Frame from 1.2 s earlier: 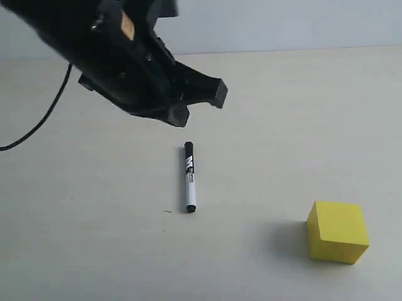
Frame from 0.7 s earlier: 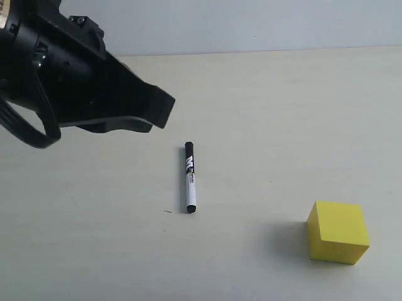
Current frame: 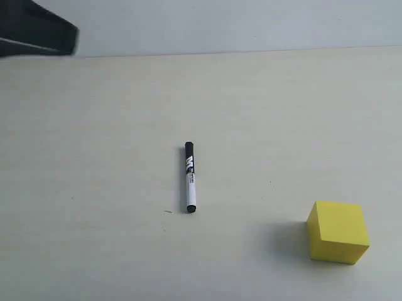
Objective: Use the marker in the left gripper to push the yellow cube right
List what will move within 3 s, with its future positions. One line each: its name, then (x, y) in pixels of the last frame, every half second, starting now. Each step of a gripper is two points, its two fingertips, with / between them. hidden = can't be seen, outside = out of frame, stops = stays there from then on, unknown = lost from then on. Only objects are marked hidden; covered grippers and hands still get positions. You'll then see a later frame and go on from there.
robot's left gripper: (47, 31)/(48, 31) outside outside stops

